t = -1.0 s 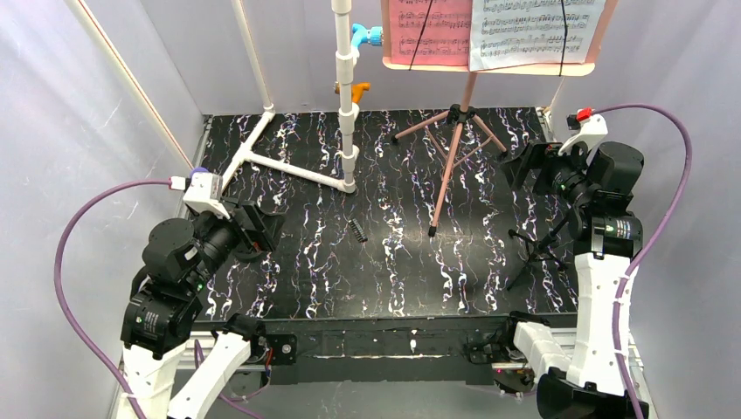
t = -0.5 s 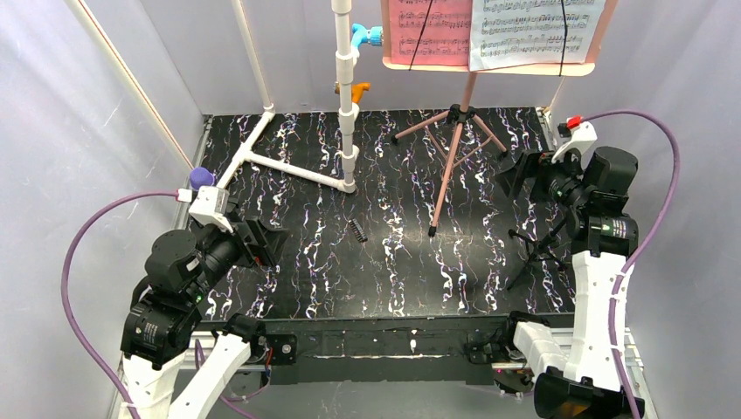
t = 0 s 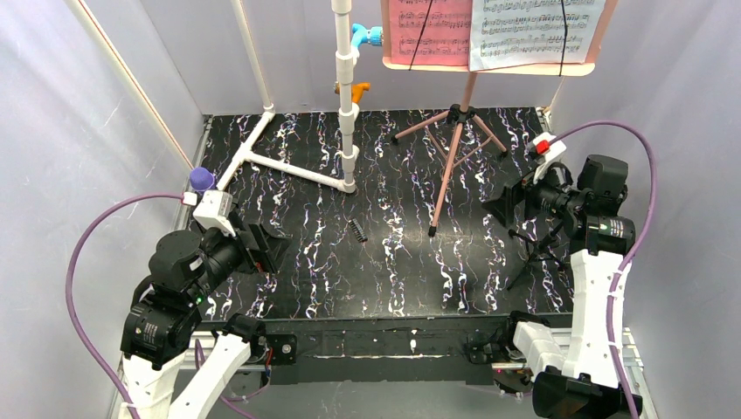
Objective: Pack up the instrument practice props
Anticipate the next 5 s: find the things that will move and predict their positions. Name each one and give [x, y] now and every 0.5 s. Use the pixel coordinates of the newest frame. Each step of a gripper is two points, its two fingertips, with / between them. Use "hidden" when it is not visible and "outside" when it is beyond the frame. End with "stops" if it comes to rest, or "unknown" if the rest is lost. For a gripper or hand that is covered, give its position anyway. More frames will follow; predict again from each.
robot's left gripper: [258, 231]/[292, 239] [254, 232]/[289, 236] [223, 231]/[264, 230] [208, 213]/[250, 210] [201, 191]/[244, 189] [183, 182]/[225, 176] [182, 177]/[220, 170] [185, 183]/[220, 173] [184, 180]/[216, 170] [183, 181]/[212, 171] [187, 179]/[205, 173]
robot's right gripper: [482, 202]/[509, 183] [470, 224]/[489, 199] [464, 236]/[476, 211] [463, 243]/[473, 216] stops

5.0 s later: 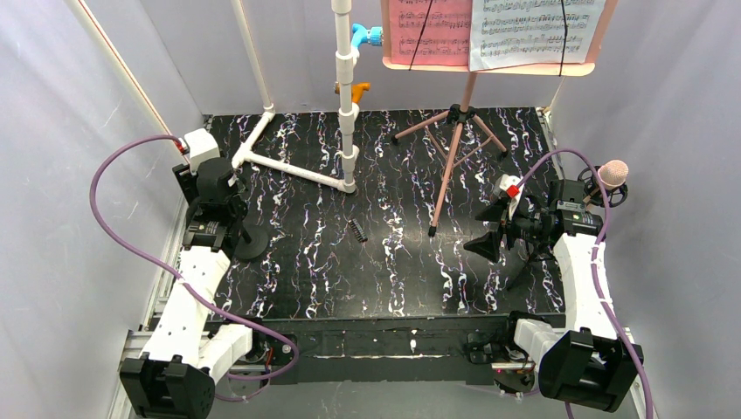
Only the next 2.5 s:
purple microphone on black round-base stand: [227, 213] [232, 213] [237, 213] [265, 224] [303, 234] [341, 244]
robot's left gripper: [187, 179]/[205, 173] [190, 179]/[209, 174] [205, 178]/[225, 175] [226, 178]/[246, 178] [266, 178]/[284, 181] [331, 188]/[347, 198]

